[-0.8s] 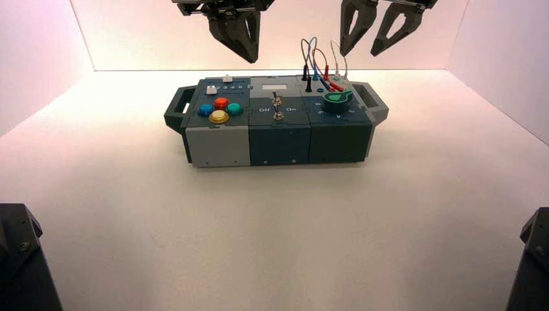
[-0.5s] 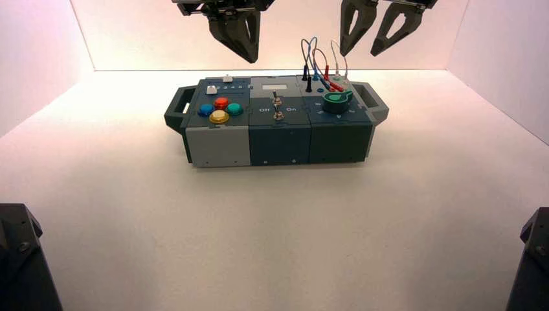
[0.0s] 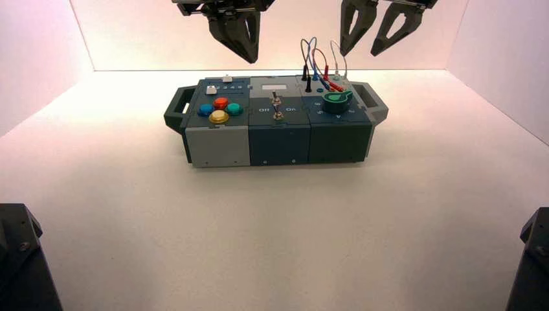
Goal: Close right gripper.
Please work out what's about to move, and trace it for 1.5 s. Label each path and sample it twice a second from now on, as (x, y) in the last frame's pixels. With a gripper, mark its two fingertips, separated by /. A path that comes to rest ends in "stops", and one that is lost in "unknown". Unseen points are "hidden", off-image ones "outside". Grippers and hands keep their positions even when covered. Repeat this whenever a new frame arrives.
robot's right gripper: (335, 45)/(387, 48) (335, 44)/(387, 47) (358, 42)/(371, 43) (365, 43)/(366, 43)

